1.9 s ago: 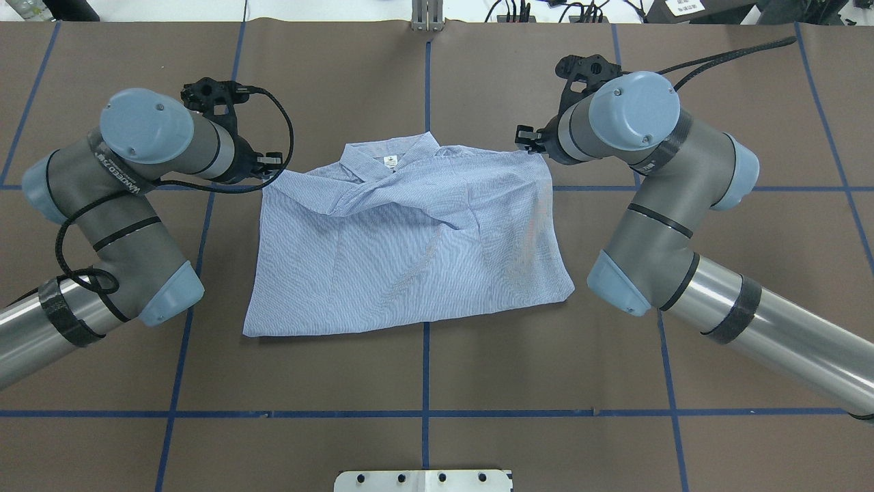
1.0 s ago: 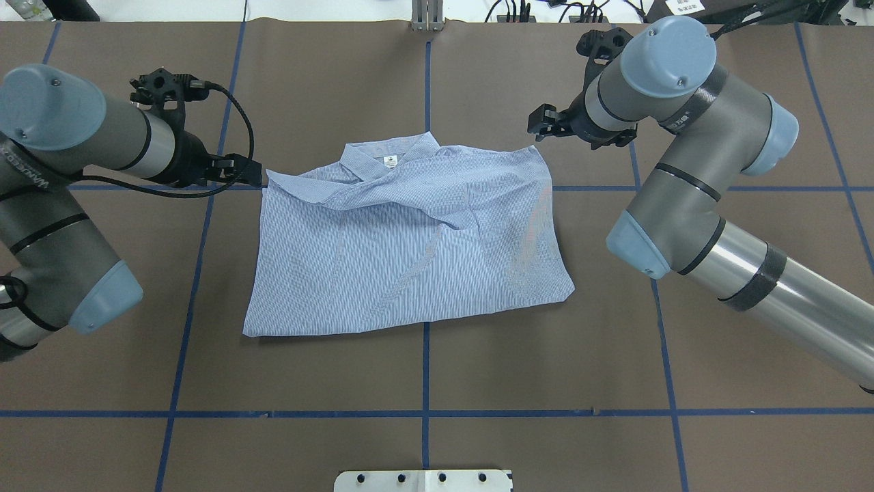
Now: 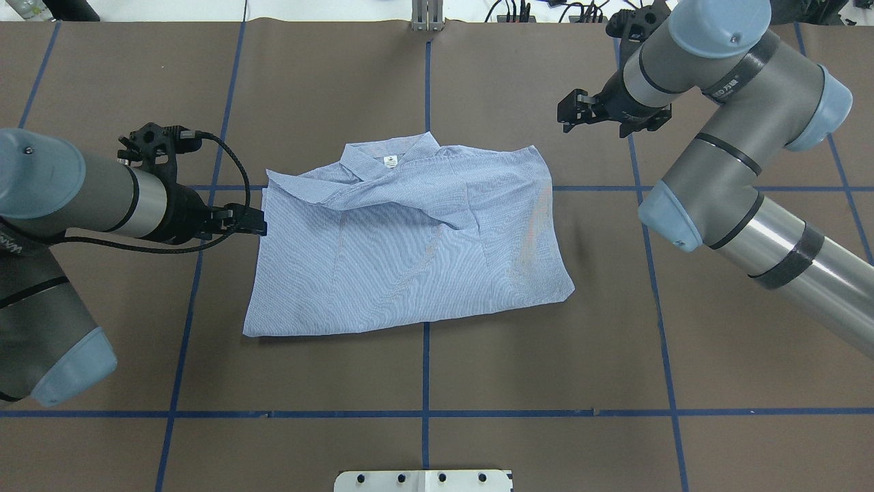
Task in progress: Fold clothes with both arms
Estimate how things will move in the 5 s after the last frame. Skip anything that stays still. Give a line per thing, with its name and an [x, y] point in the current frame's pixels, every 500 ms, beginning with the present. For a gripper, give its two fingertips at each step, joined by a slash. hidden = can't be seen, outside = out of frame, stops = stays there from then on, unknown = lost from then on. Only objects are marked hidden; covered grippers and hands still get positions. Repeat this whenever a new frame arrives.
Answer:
light blue striped shirt: [407, 238] [407, 238] [407, 238] [407, 238] [407, 238] [407, 238] [407, 238] [407, 238] [408, 238] [406, 240] [389, 229]
robot's left gripper: [215, 233]/[265, 230] [220, 247]/[270, 246] [226, 250]/[276, 249] [209, 270]/[257, 272] [210, 290]/[257, 293] [225, 319]/[272, 321] [241, 322]/[288, 324] [243, 322]/[286, 324] [261, 323]/[282, 324] [263, 319]/[264, 319] [222, 247]/[223, 248]

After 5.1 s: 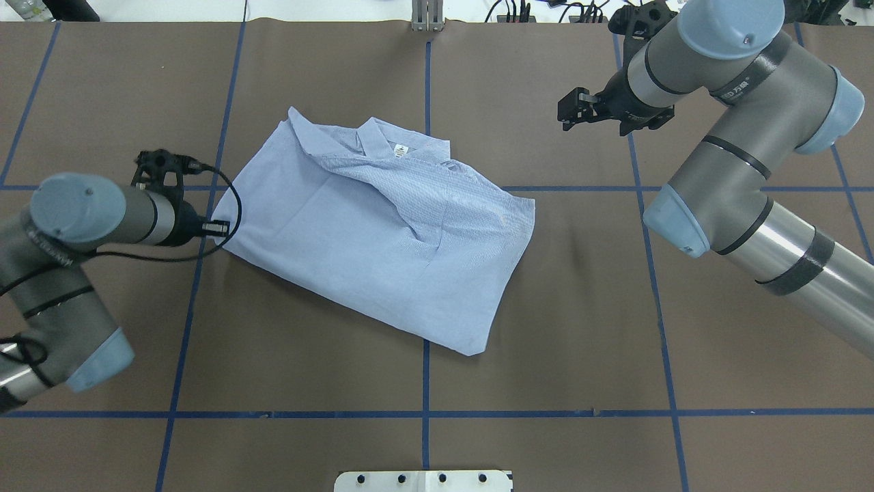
light blue striped shirt: [386, 227] [360, 203] [355, 194] stops
robot's left gripper: [220, 232]/[221, 232] [227, 129]/[229, 129] [250, 91]/[251, 91] [223, 87]/[243, 89] [172, 97]/[219, 104] [136, 122]/[185, 130] [133, 130]/[182, 138] stops
robot's right gripper: [566, 125]/[618, 130] [565, 125]/[617, 130] [564, 125]/[616, 130] [548, 131]/[600, 136] [499, 145]/[551, 154] [452, 149]/[505, 157] [400, 128]/[451, 131] [390, 133]/[434, 121] [391, 150]/[419, 137] [397, 151]/[410, 145] [407, 146]/[407, 146]

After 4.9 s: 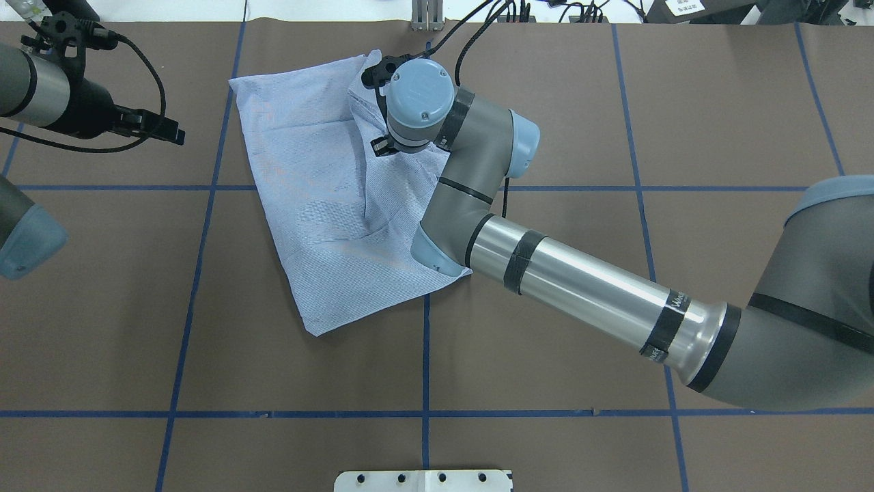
robot's right gripper: [406, 147]/[406, 147] [447, 159]/[448, 159] [450, 159]/[471, 154] [448, 191]/[499, 197] [440, 239]/[484, 261] [444, 263]/[479, 283] [446, 269]/[476, 286] [448, 273]/[475, 287] [449, 273]/[473, 285] [445, 267]/[463, 276] [457, 266]/[459, 267]

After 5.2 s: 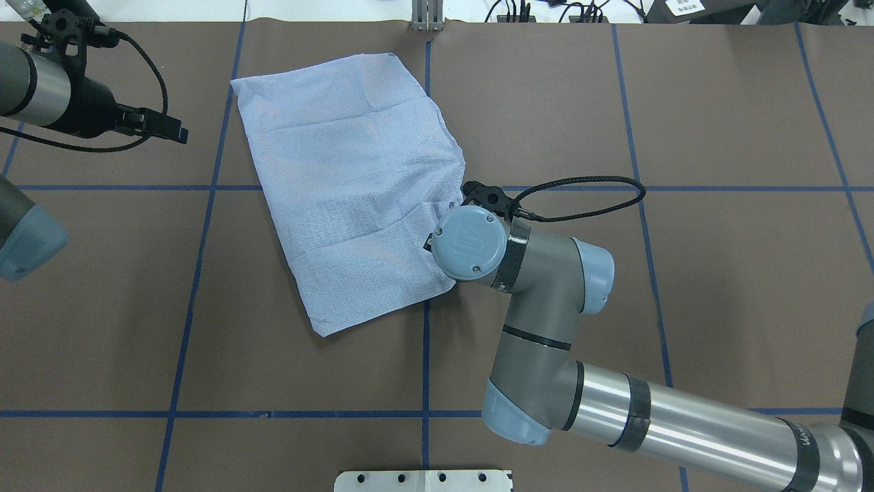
light blue striped shirt: [354, 190] [382, 224] [394, 242] [396, 247] [396, 247] [396, 247] [396, 247] [396, 247] [396, 247] [398, 252] [402, 262]
robot's left gripper: [137, 129]/[186, 137] [140, 129]/[189, 137] [172, 171]/[219, 172] [238, 281]/[286, 265] [286, 355]/[331, 328] [305, 376]/[350, 350] [311, 388]/[357, 363] [315, 397]/[361, 373] [323, 399]/[366, 376] [339, 393]/[368, 379] [356, 379]/[357, 378]
robot's right gripper: [463, 264]/[464, 264] [487, 298]/[488, 299] [481, 331]/[482, 331] [482, 328]/[483, 329] [484, 321]/[485, 322] stops

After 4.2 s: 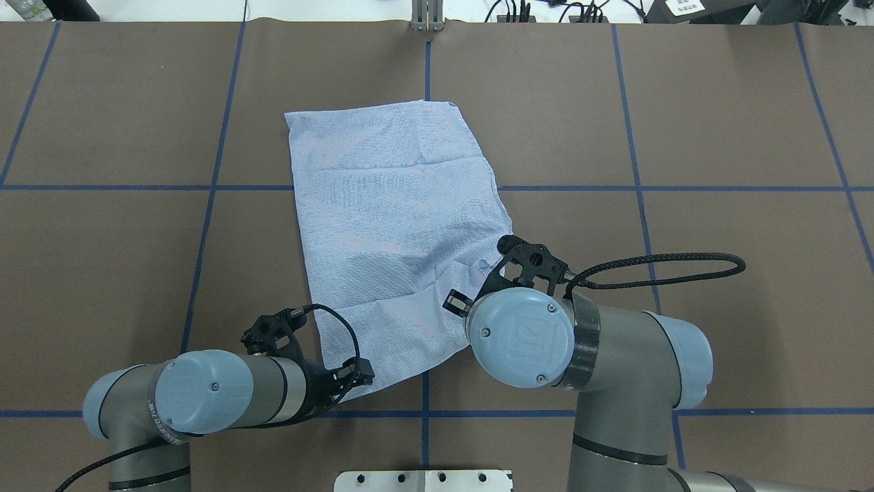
light blue striped shirt: [396, 247] [400, 257] [404, 267] [408, 277] [407, 260] [406, 241] [404, 223] [404, 218] [403, 213] [402, 208] [401, 206]
robot's left gripper: [330, 397]/[369, 377] [352, 385]/[360, 381] [359, 378]/[360, 378] [352, 394]/[353, 394] [334, 346]/[334, 346] [320, 239]/[321, 238] [316, 173]/[317, 173] [316, 144]/[317, 143] [314, 145]/[315, 144] [316, 144]/[320, 143] [289, 128]/[326, 126]
robot's right gripper: [483, 318]/[484, 319] [482, 318]/[484, 319] [489, 320]/[490, 320] [514, 350]/[515, 351] [516, 339]/[517, 340] [485, 252]/[486, 252] [465, 187]/[466, 188] [456, 160]/[457, 161] [453, 157]/[454, 158] [446, 155]/[447, 155] [438, 127]/[467, 134]

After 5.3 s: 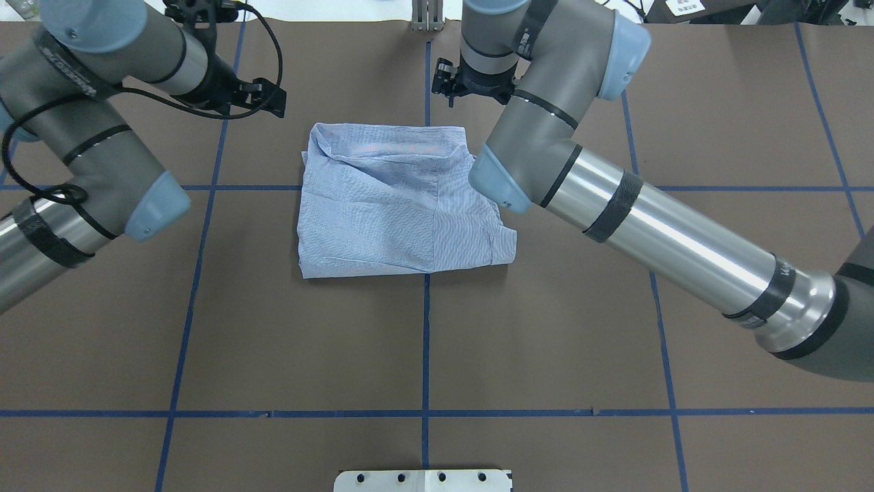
robot's left gripper: [229, 109]/[279, 112] [85, 58]/[138, 81] outside outside outside outside outside outside outside outside outside
robot's right gripper: [458, 104]/[509, 113] [610, 108]/[668, 103] [803, 147]/[858, 130] outside outside outside stops

